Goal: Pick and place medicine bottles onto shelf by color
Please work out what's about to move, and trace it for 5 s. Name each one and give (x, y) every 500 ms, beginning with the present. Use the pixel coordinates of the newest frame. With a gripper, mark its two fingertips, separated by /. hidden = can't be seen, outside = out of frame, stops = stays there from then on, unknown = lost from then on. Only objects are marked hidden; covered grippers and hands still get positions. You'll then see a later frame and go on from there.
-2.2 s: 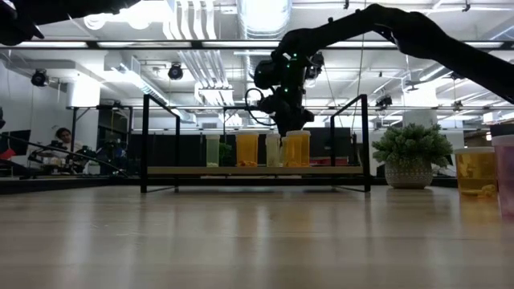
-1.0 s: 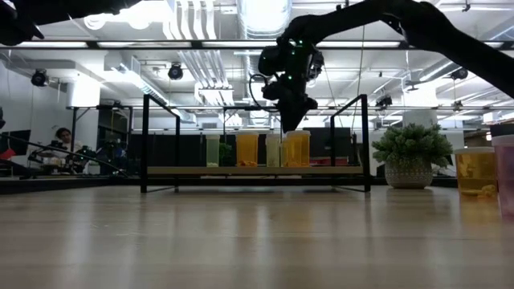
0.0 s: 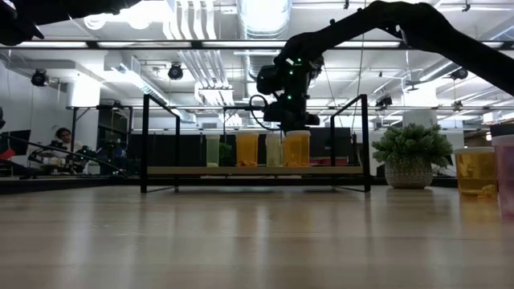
robot's right gripper: (291, 152)/(291, 152) (291, 153)/(291, 153) (285, 156)/(285, 156) (286, 156)/(286, 156) (278, 155)/(278, 155) (275, 127)/(275, 127) (299, 37)/(299, 37) (442, 22)/(442, 22) outside outside outside/(488, 148)

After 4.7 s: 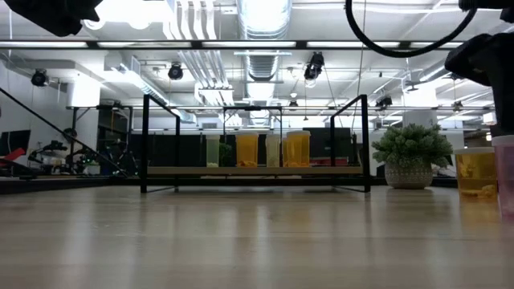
pink medicine bottle: (509, 175) (509, 175) (511, 174) (441, 151) (371, 127) (332, 124) (329, 134) (327, 145) (325, 151) stops
robot's right gripper: outside/(512, 130) outside/(491, 148) outside/(504, 145) (368, 71)/(360, 73) (324, 84)/(320, 82) (330, 112)/(327, 110) (324, 132)/(321, 129) (325, 140)/(322, 137) (323, 141)/(322, 138) (320, 137)/(318, 135) (320, 137)/(319, 134)

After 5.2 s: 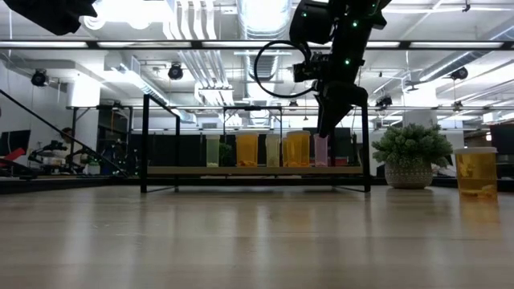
robot's right gripper: (321, 137)/(319, 134) (317, 120)/(316, 118) (310, 112)/(310, 112) (300, 94)/(300, 95) (301, 95)/(301, 95) (316, 110)/(316, 110) (319, 132)/(319, 132) (322, 133)/(322, 133) (320, 131)/(320, 131) (315, 131)/(315, 131) (318, 135)/(318, 135)

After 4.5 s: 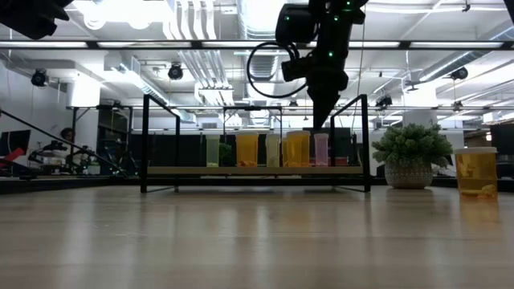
orange medicine bottle: (476, 173) (476, 173) (476, 173) (476, 173) (476, 173) (476, 173) (476, 173) (476, 173) (476, 173) (471, 169) (464, 165)
robot's right gripper: (315, 131)/(315, 131) (318, 135)/(318, 135) (322, 128)/(322, 128) (302, 46)/(302, 46) (342, 68)/(342, 68) (390, 84)/(390, 84) (442, 86)/(442, 86) (470, 92)/(483, 94) (474, 127)/(510, 121) (456, 169)/(491, 161) (447, 162)/(467, 160)

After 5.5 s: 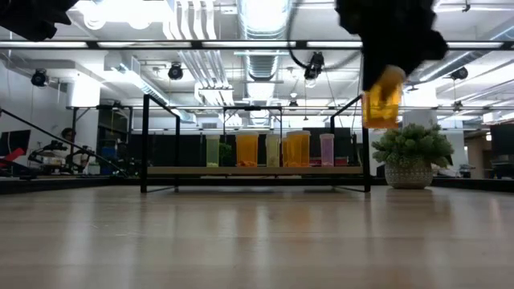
orange medicine bottle: (382, 97) (296, 63) (281, 89) (287, 123) (289, 138) (289, 144) (290, 149) stops
robot's right gripper: (368, 94)/(382, 101) (279, 50)/(289, 57) (270, 85)/(277, 86) (285, 125)/(289, 125) (282, 136)/(288, 138) (282, 142)/(288, 144) (283, 149)/(290, 150) (281, 150)/(290, 151) (281, 126)/(291, 129) (272, 67)/(280, 78) (332, 38)/(342, 61)

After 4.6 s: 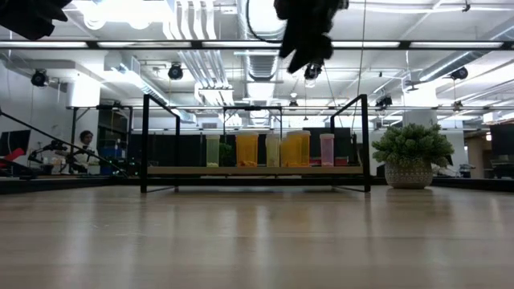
pink medicine bottle: hidden hidden hidden hidden hidden (349, 92) (302, 93) (313, 121) (314, 132) (316, 138) (318, 145)
robot's right gripper: (281, 59)/(288, 72) (368, 36)/(380, 61) outside outside outside (316, 60)/(320, 66) (309, 85)/(307, 86) (317, 114)/(315, 115) (315, 127)/(314, 126) (314, 127)/(317, 126) (320, 133)/(324, 132)

